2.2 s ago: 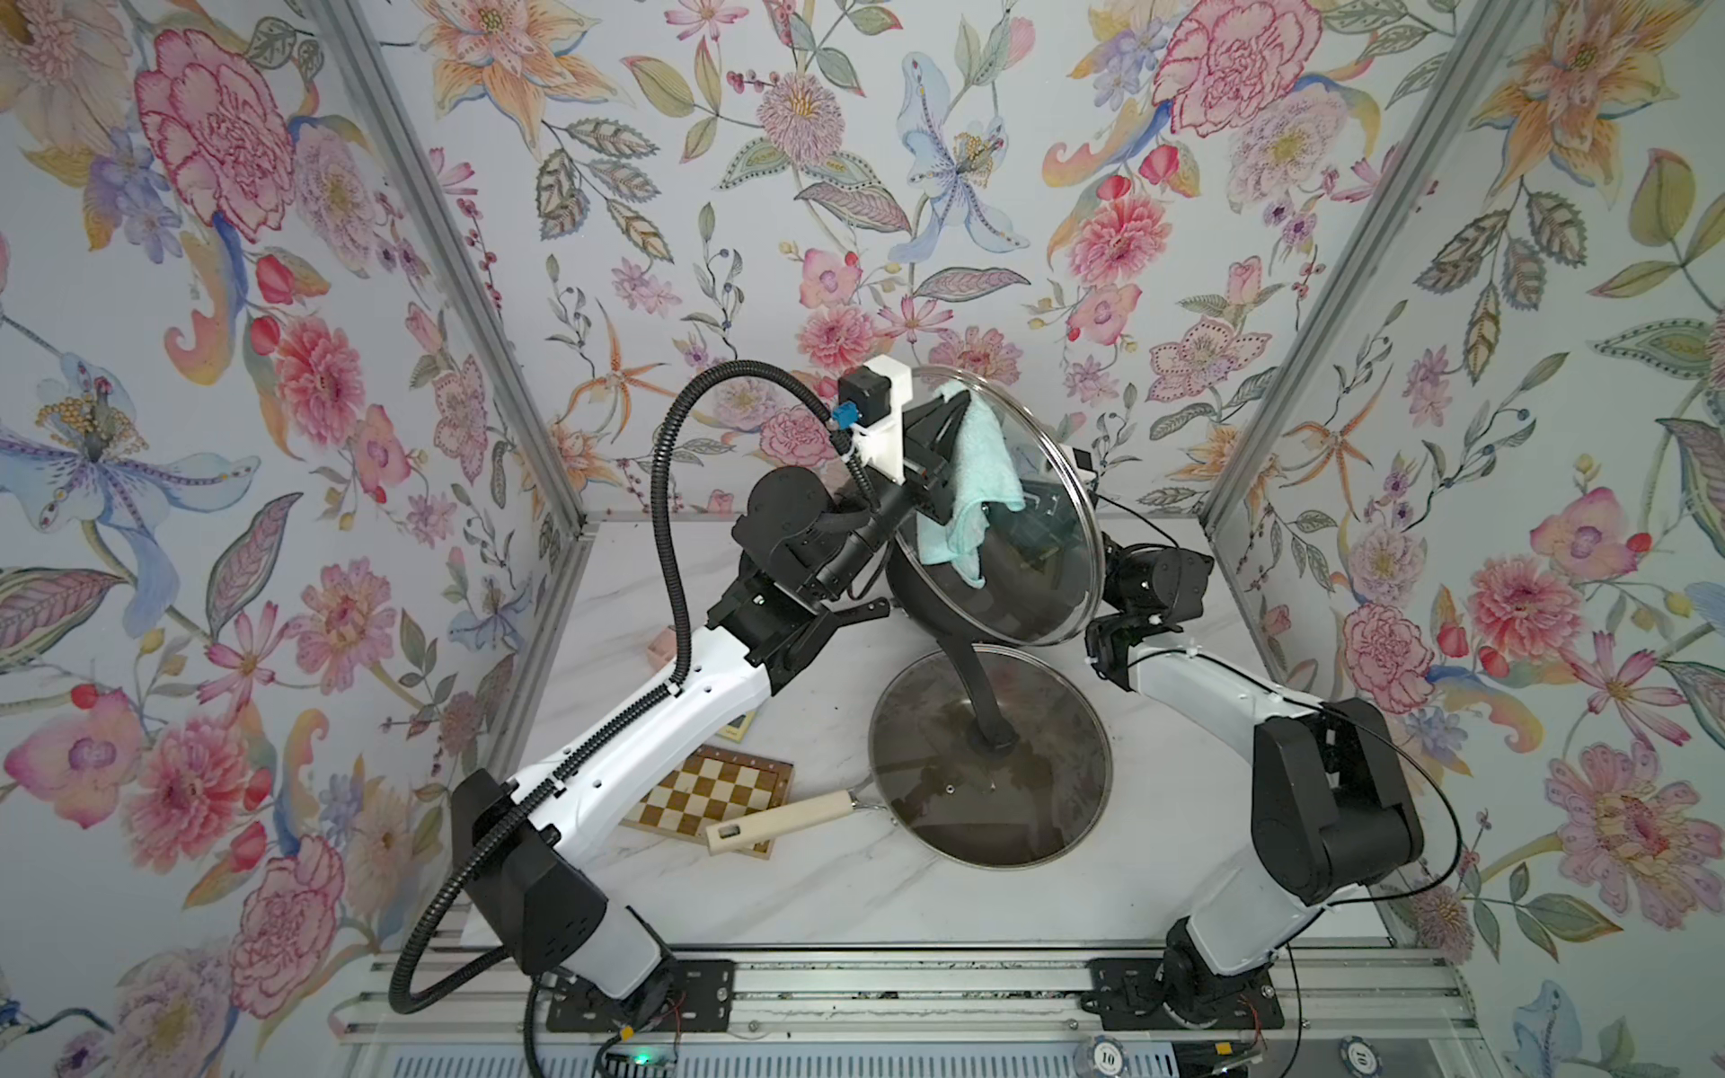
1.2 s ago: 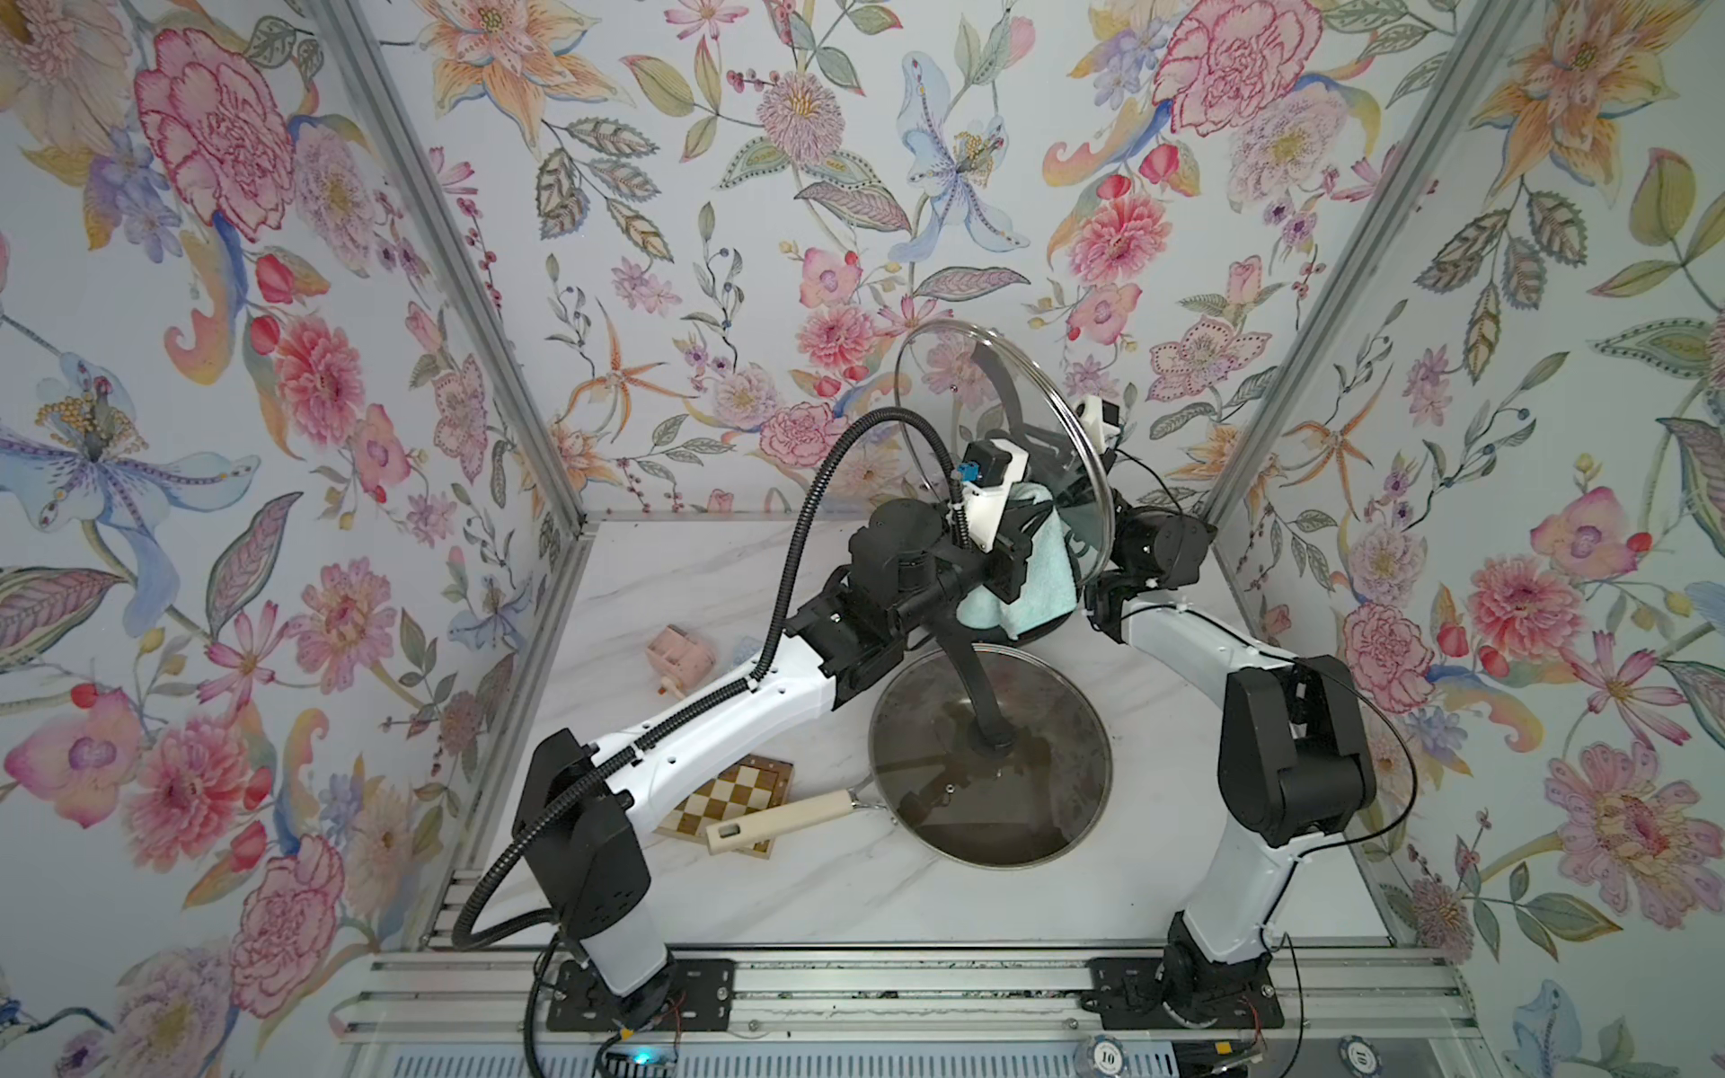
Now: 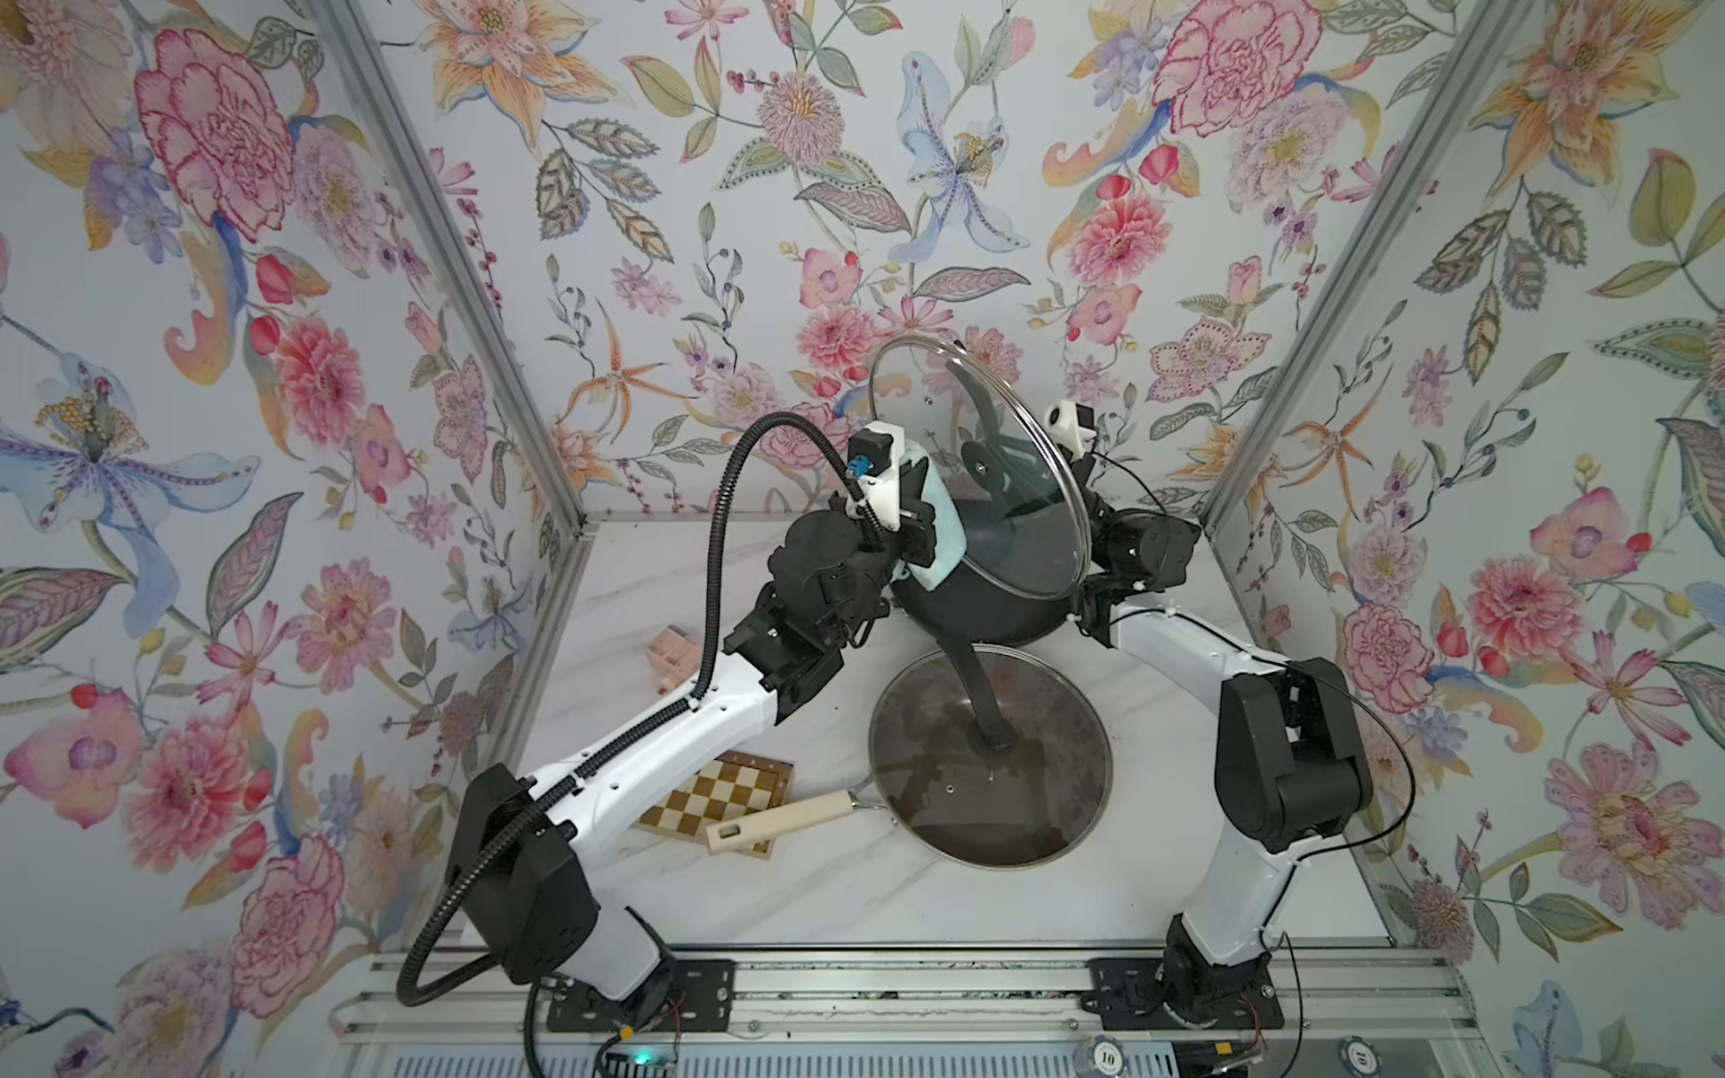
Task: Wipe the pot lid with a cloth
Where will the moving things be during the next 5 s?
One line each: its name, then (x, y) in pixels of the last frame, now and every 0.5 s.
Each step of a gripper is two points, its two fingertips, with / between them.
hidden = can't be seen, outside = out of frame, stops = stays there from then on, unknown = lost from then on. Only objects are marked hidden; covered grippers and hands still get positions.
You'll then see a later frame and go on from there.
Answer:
glass pot lid with black handle: (981, 466) (1015, 481) (1028, 517) (1060, 537) (1038, 600) (1071, 567) (1063, 516) (1087, 512) (1115, 557) (1038, 568) (1017, 566)
mint green cloth: (919, 512) (821, 481) (919, 521) (992, 576) (952, 531) (932, 590) (983, 613) (965, 582) (846, 456) (987, 432) (1043, 517)
robot's left gripper: (925, 462)/(927, 463) (805, 435)/(807, 435) (927, 453)/(929, 454) (1025, 521)/(1027, 522) (963, 446)/(964, 447) (938, 551)/(940, 552) (1013, 600)/(1014, 601) (1009, 606)/(1010, 607) (864, 425)/(866, 426) (961, 365)/(963, 366) (1068, 476)/(1069, 478)
robot's right gripper: (990, 436)/(976, 446) (1047, 430)/(1052, 437) (1035, 482)/(1055, 487) (1046, 489)/(1069, 488) (1007, 573)/(1030, 564) (1067, 522)/(1090, 524) (1080, 452)/(1099, 462) (1070, 459)/(1090, 466) (1094, 525)/(1120, 523) (987, 562)/(1005, 546) (961, 567)/(978, 549)

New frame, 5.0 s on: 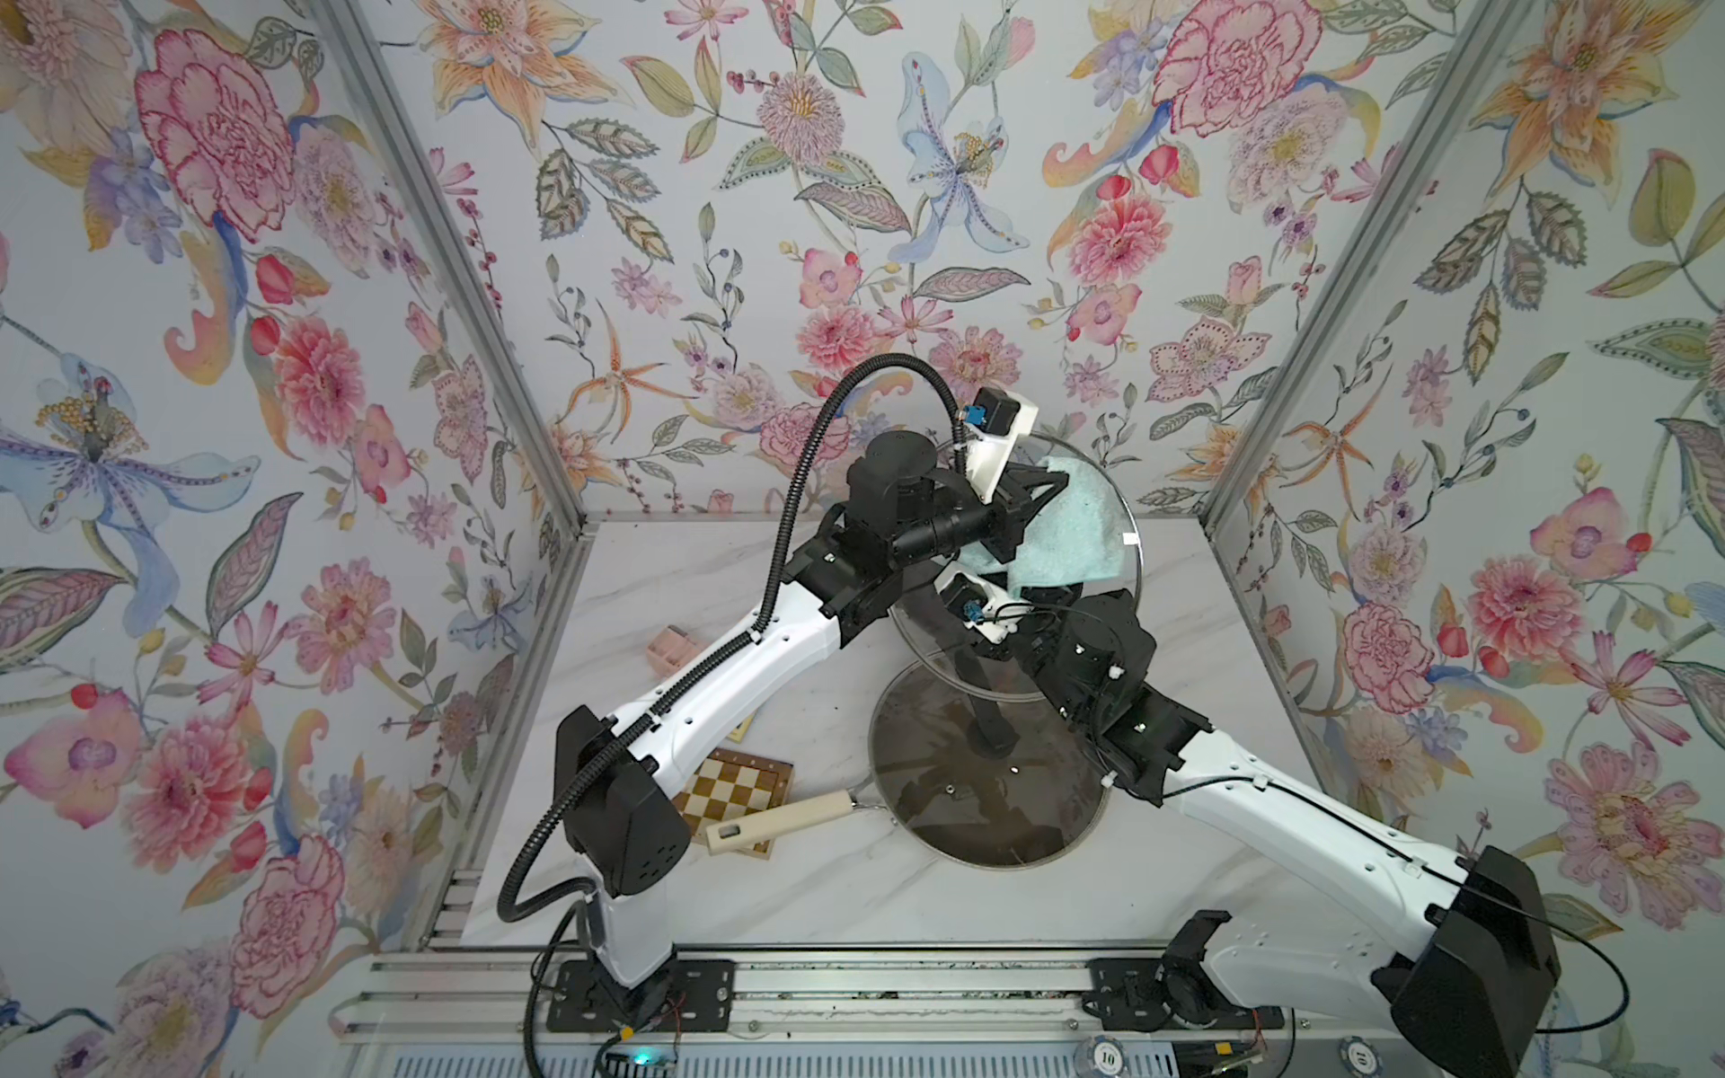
glass pot lid with black handle: (1016, 566) (1042, 555) (1058, 543) (1080, 516) (1129, 450) (1163, 431) (1102, 508) (1044, 565) (1032, 570) (1060, 564) (1094, 543)
mint green cloth: (1046, 523) (1006, 466) (1019, 505) (1025, 534) (1019, 545) (1021, 540) (973, 472) (1039, 475) (1080, 515) (928, 482) (848, 421)
robot's left gripper: (1063, 475)/(1065, 476) (943, 382)/(945, 383) (843, 375)/(845, 375) (1041, 482)/(1043, 483) (1087, 561)/(1088, 562) (1062, 572)/(1063, 574) (933, 450)/(935, 451) (1054, 414)/(1056, 416) (1096, 504)/(1098, 506) (915, 408)/(917, 409) (840, 381)/(842, 382)
robot's right gripper: (962, 567)/(979, 548) (983, 563)/(1001, 545) (1096, 513)/(1121, 513) (1105, 502)/(1119, 513) (1171, 428)/(1174, 442) (1194, 406)/(1211, 417) (1082, 474)/(1109, 464) (984, 577)/(998, 557) (973, 588)/(984, 567) (998, 585)/(1012, 566) (1057, 527)/(1082, 517)

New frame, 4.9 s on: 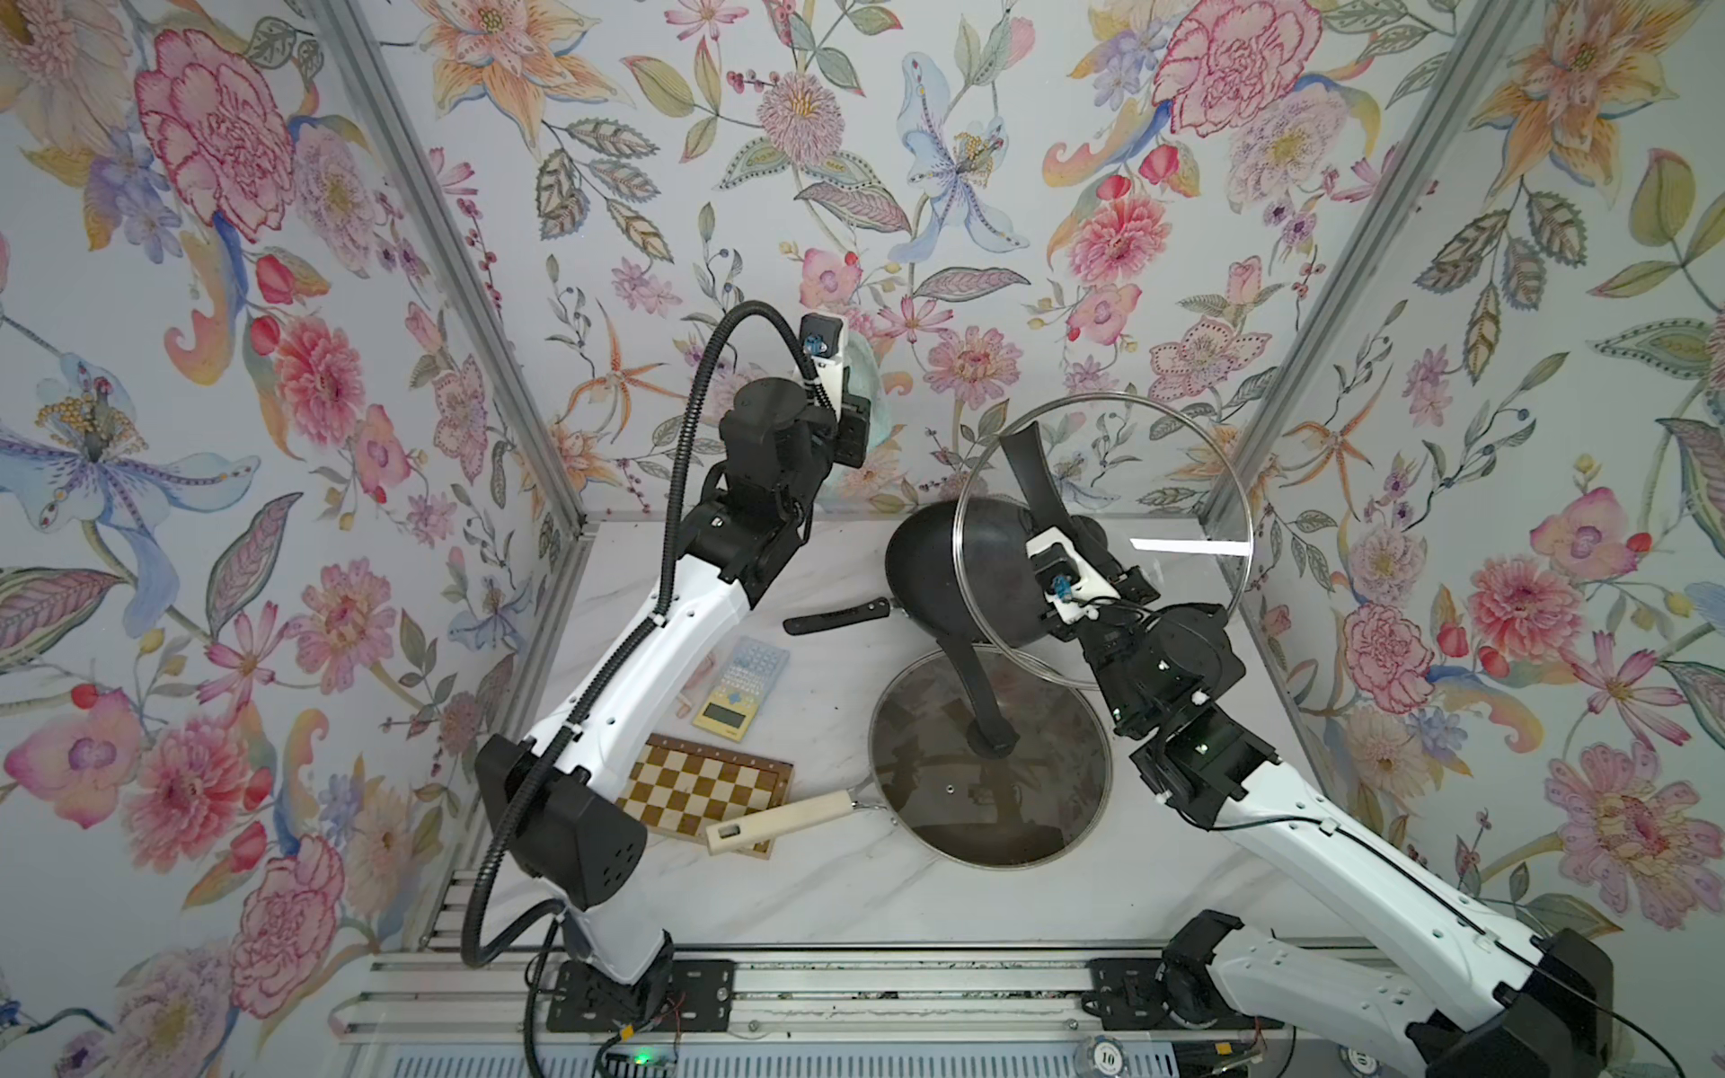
glass pot lid with black handle: (1102, 542) (1062, 547) (1008, 563) (991, 560) stops
mint green cloth: (846, 410) (857, 467) (871, 493) (869, 489) (869, 485) (873, 486) (873, 492) (870, 497) (868, 499) (860, 506) (859, 523)
robot's left gripper: (847, 371)/(849, 372) (850, 438)/(852, 438) (866, 450)/(868, 450) (871, 435)/(873, 435) (868, 436)/(869, 437) (873, 432)/(875, 433) (872, 444)/(874, 444) (869, 449)/(871, 449) (866, 452)/(869, 452) (869, 456)/(870, 457) (850, 477)/(852, 477)
robot's right gripper: (1049, 534)/(1073, 520) (1025, 520)/(1046, 515) (995, 532)/(1013, 531) (966, 522)/(982, 521) (964, 528)/(981, 527) (968, 536)/(984, 534) (975, 537)/(991, 536) (971, 536)/(986, 534) (954, 520)/(1008, 516) (988, 456)/(1059, 457) (862, 613)/(928, 610)

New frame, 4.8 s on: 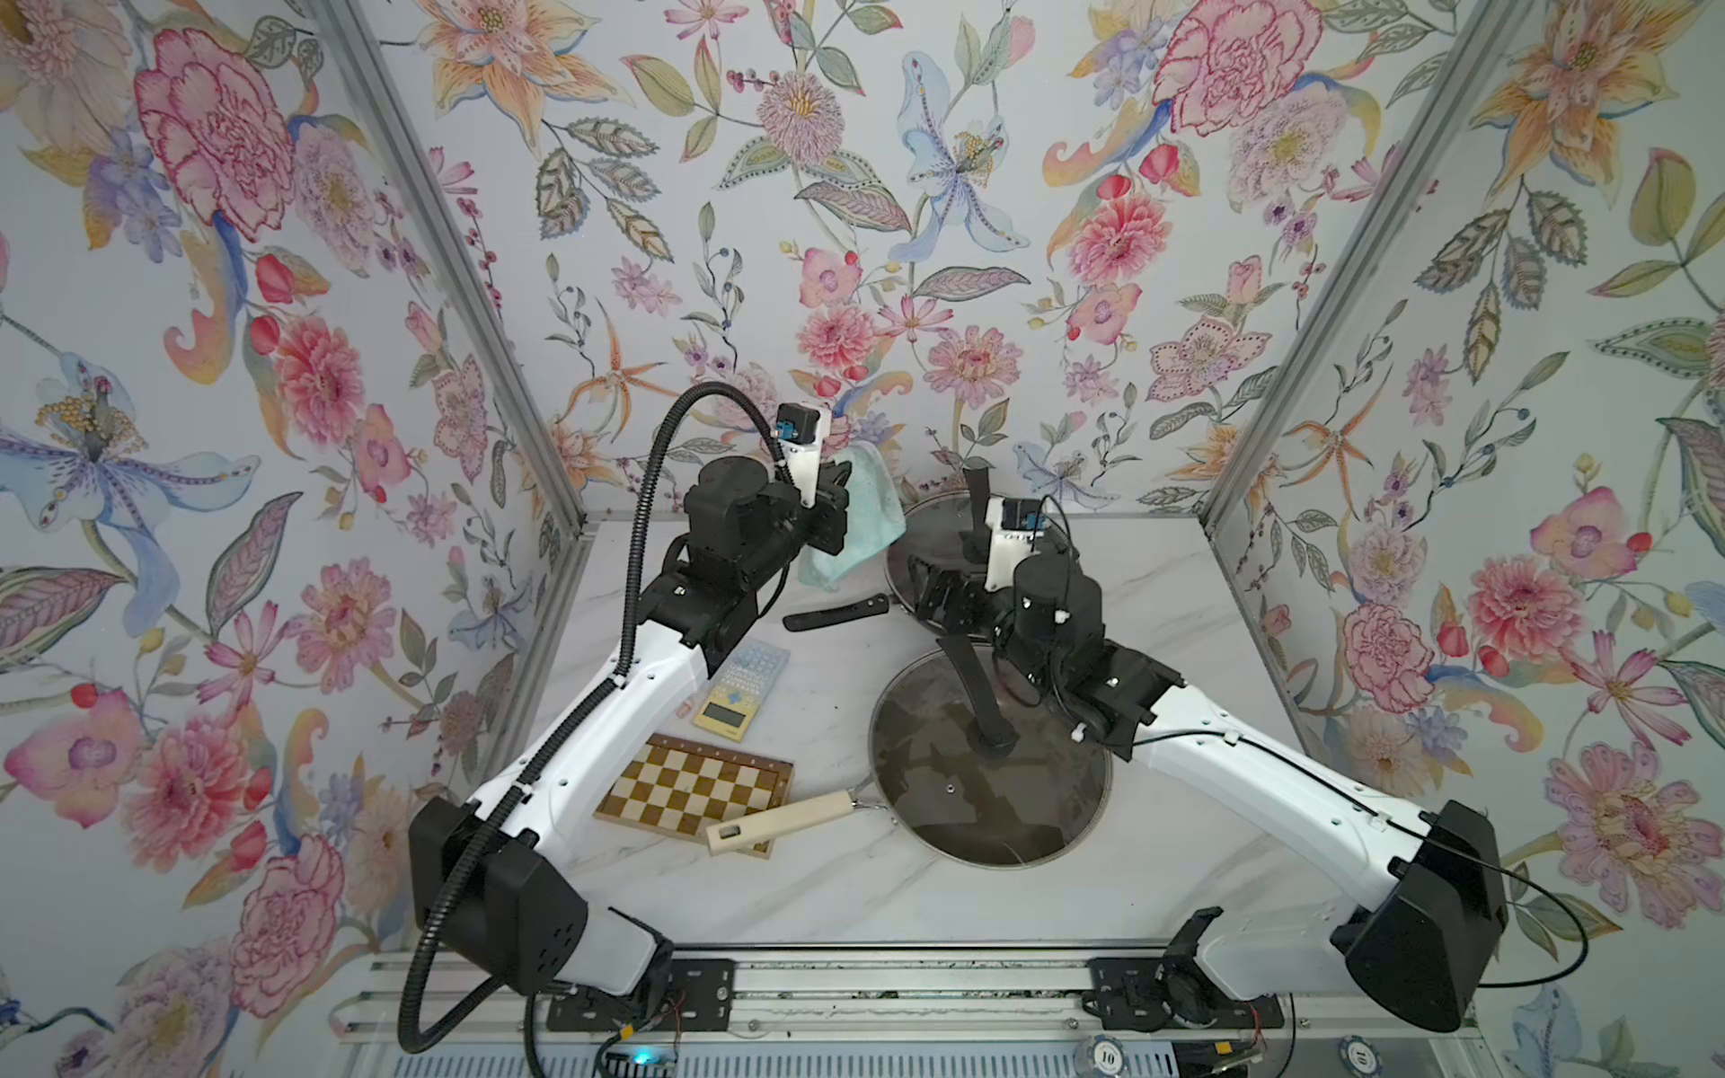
mint green cloth: (852, 515) (873, 539) (901, 550) (919, 554) (933, 555) (1101, 676) (1144, 700) stops
robot's left gripper: (847, 467)/(849, 467) (868, 492)/(870, 493) (896, 505)/(897, 505) (916, 513)/(917, 514) (871, 498)/(916, 518) (794, 472)/(867, 493) (797, 476)/(869, 495) (728, 503)/(810, 512) (592, 686)/(669, 676) (606, 685)/(677, 675) (605, 667)/(677, 656)
robot's right gripper: (913, 557)/(980, 557) (823, 621)/(893, 603) (915, 565)/(971, 537) (883, 560)/(909, 544) (939, 534)/(941, 533) (1172, 612)/(1177, 614) (1123, 628)/(1192, 656) (1177, 627)/(1254, 658) (1189, 674)/(1271, 699) (1168, 670)/(1245, 692) (1138, 682)/(1209, 698)

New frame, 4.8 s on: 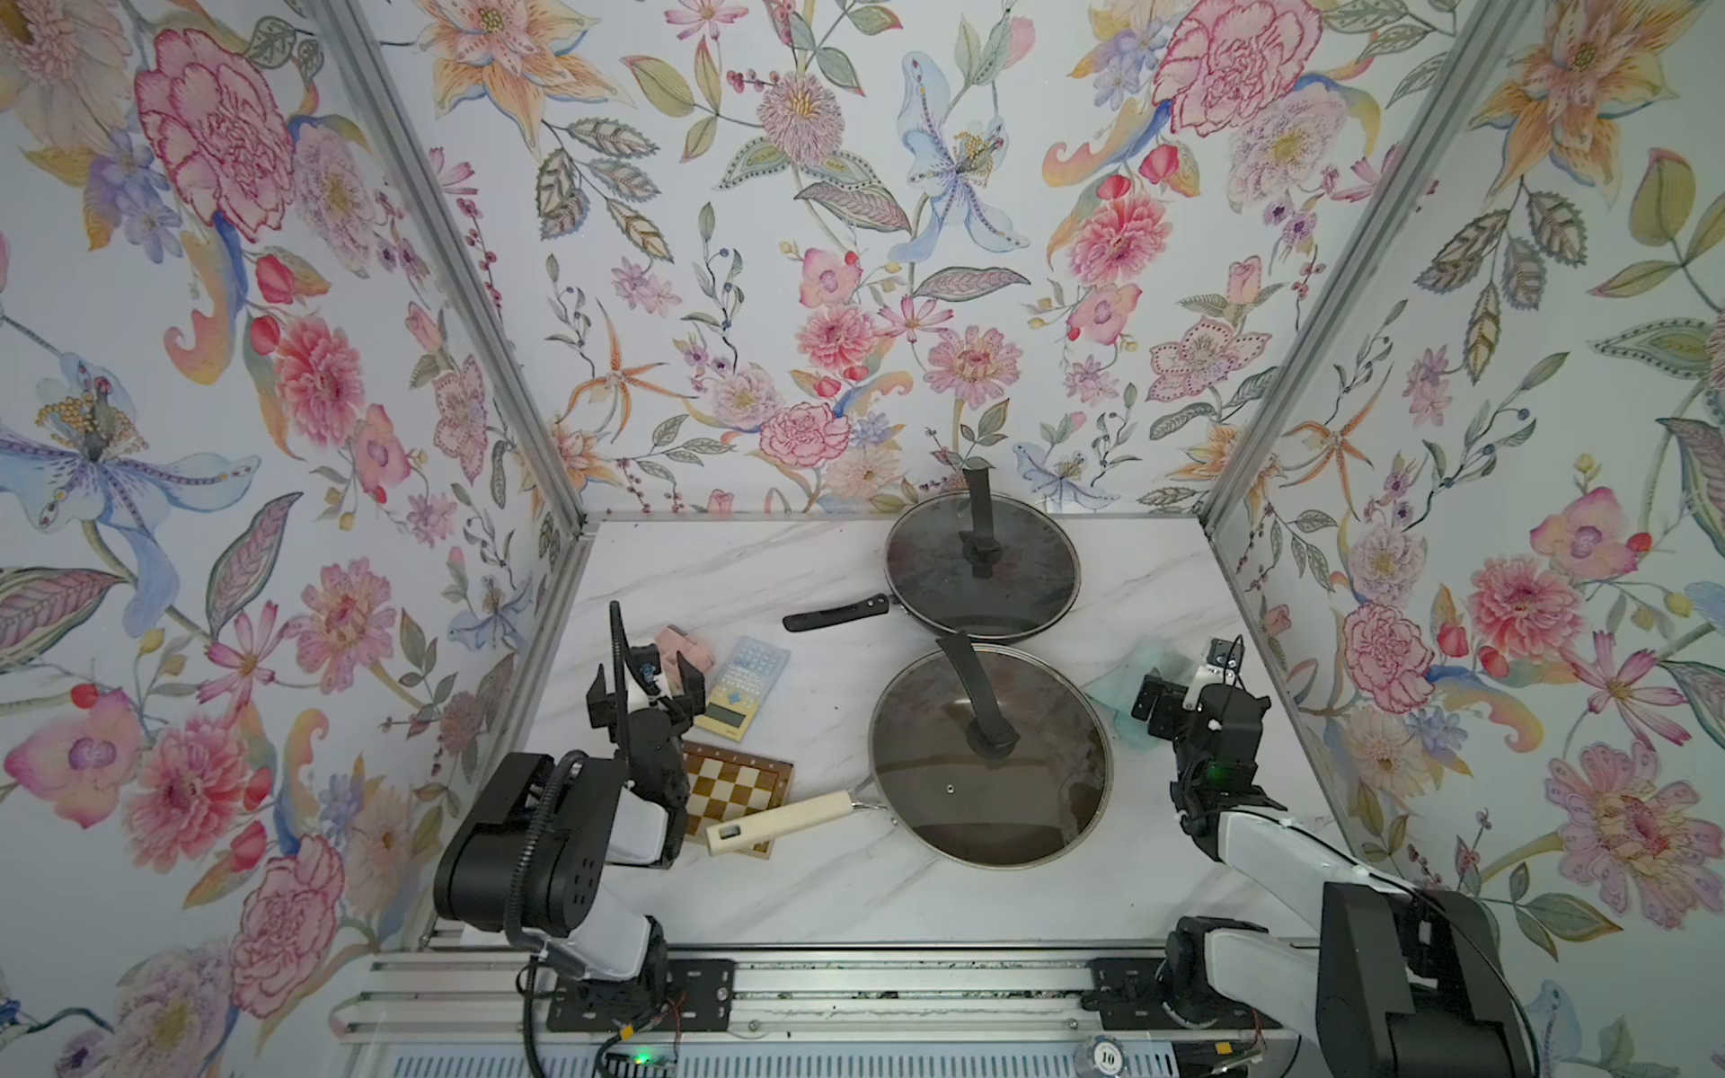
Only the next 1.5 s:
robot's right gripper: (1154, 673)/(1227, 692) (1105, 672)/(1173, 677) (1107, 665)/(1176, 671) unknown

